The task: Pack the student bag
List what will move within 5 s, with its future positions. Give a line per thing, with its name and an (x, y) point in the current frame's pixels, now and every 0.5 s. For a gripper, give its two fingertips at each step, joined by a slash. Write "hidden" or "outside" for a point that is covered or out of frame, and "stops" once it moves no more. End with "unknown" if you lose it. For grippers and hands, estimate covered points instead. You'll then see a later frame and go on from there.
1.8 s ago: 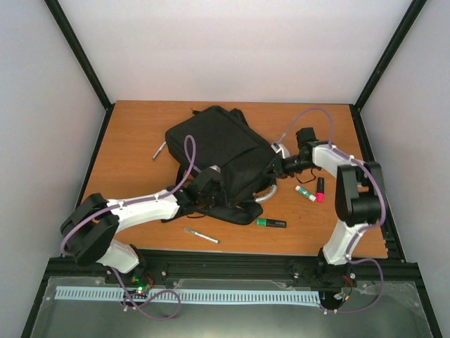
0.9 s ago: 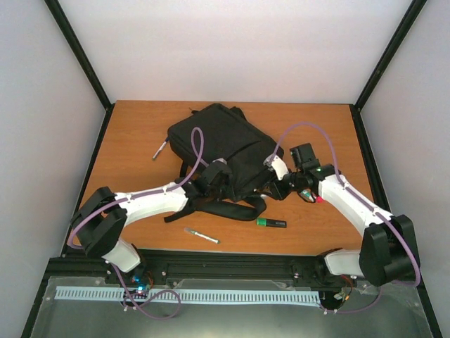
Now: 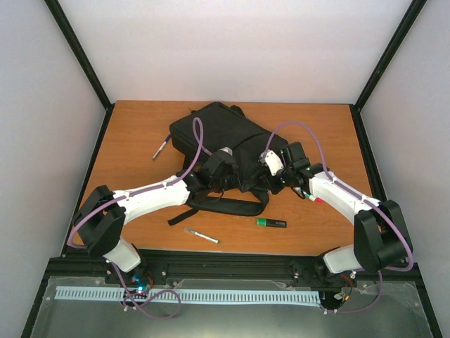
black backpack: (224, 152) (223, 156) (223, 157) (223, 157) (224, 156) (224, 155) (224, 155) (224, 155) (224, 158) (220, 162) (218, 162)
left gripper: (242, 184)/(239, 189) (233, 193)/(231, 198) (231, 194)/(228, 199) (233, 190)/(230, 195) (235, 187)/(232, 192) (236, 185)/(233, 190) (236, 185)/(233, 190) (236, 185)/(233, 190) (232, 192)/(229, 197) (221, 201)/(218, 206) (213, 199)/(210, 204)
right gripper: (259, 178)/(262, 184) (267, 179)/(270, 184) (267, 181)/(270, 187) (261, 184)/(264, 190) (257, 186)/(261, 191) (256, 182)/(260, 187) (256, 180)/(259, 185) (255, 180)/(259, 185) (264, 187)/(267, 191) (268, 181)/(271, 186) (269, 186)/(272, 191)

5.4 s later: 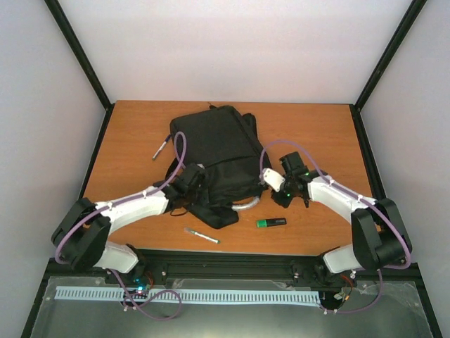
black backpack: (217, 161) (218, 157) (219, 153) stops
left gripper: (207, 196)/(203, 201) (209, 188)/(207, 194) (212, 180)/(211, 187) (218, 183)/(217, 189) (220, 183)/(219, 189) (225, 181)/(223, 189) (232, 179)/(229, 188) (238, 180)/(233, 188) (248, 180)/(244, 187) (255, 178)/(250, 184) (257, 177)/(252, 183)
right gripper: (269, 190)/(272, 196) (266, 182)/(269, 187) (262, 174)/(265, 179) (259, 173)/(261, 177) (259, 176)/(261, 179) (259, 171)/(261, 175) (257, 161)/(259, 168) (259, 161)/(261, 168) (259, 158)/(262, 164) (259, 157)/(262, 163) (264, 165)/(266, 169)

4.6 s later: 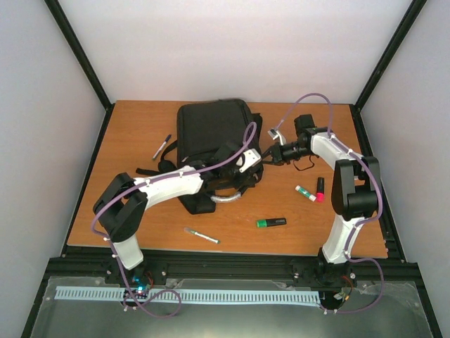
black backpack: (217, 152) (218, 153) (218, 153) (218, 153) (218, 153) (218, 153) (222, 156) (223, 159) stops
left gripper: (257, 177)/(252, 183) (257, 177)/(252, 183) (257, 176)/(252, 182) (256, 175)/(251, 180) (255, 174)/(250, 180) (255, 174)/(250, 180) (253, 178)/(248, 184) (251, 181)/(245, 186) (236, 164)/(231, 177) (217, 161)/(215, 177) (199, 168)/(200, 185)
right gripper: (259, 157)/(262, 163) (266, 168)/(267, 172) (261, 173)/(263, 177) (255, 174)/(257, 179) (254, 173)/(257, 178) (256, 172)/(259, 177) (269, 162)/(272, 167) (269, 157)/(271, 162) (273, 159)/(279, 165) (277, 182)/(282, 190) (280, 218)/(280, 227)

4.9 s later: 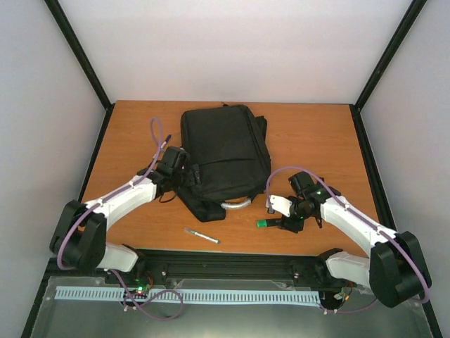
black backpack: (224, 159) (226, 157) (231, 156) (233, 156) (233, 156) (233, 156) (232, 155) (233, 158) (236, 162) (238, 163) (240, 164)
black highlighter with green cap: (271, 223) (271, 223) (276, 220) (280, 207) (283, 187) (286, 177) (285, 170) (273, 167) (260, 167) hidden hidden
left gripper: (198, 168)/(199, 184) (206, 173)/(206, 185) (223, 179)/(221, 193) (230, 164)/(225, 181) (238, 164)/(229, 179) (241, 166)/(232, 176) (240, 162)/(232, 172) (241, 160)/(232, 172) (242, 159)/(233, 173) (245, 162)/(236, 175) (247, 163)/(237, 177)
right gripper: (280, 218)/(280, 227) (278, 218)/(279, 226) (283, 215)/(283, 225) (288, 205)/(285, 214) (290, 188)/(285, 195) (293, 179)/(287, 185) (292, 173)/(286, 179) (281, 169)/(276, 175) (269, 168)/(264, 174) (264, 161)/(259, 167) (265, 160)/(259, 165)

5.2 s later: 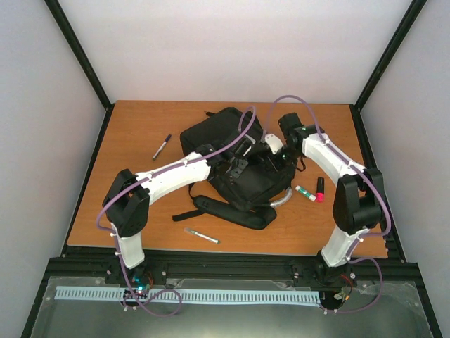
right gripper: (267, 161)/(261, 167) (263, 158)/(257, 164) (282, 157)/(283, 165) (307, 171)/(306, 181) (319, 178)/(318, 193) (319, 178)/(319, 194) (319, 178)/(317, 192) (318, 177)/(316, 192) (318, 179)/(318, 194) (321, 183)/(324, 198) (321, 182)/(324, 197)

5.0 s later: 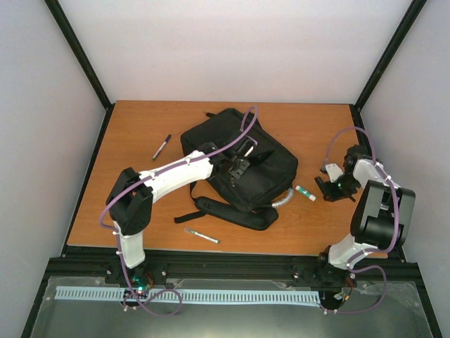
black backpack: (240, 165) (240, 165) (241, 165) (242, 166) (242, 167) (242, 170) (243, 170) (243, 171) (243, 173) stops
black highlighter with pink cap: (323, 188) (294, 171) (274, 169) (262, 165) (261, 167) (261, 170) (246, 159) (247, 160) stops
right gripper: (321, 182)/(324, 197) (295, 170)/(297, 180) (276, 166)/(274, 176) (266, 162)/(265, 172) (271, 160)/(274, 172) (269, 167)/(272, 179) (257, 160)/(260, 168) (267, 166)/(271, 175) (302, 187)/(307, 199) (309, 191)/(310, 203) (311, 190)/(309, 201)

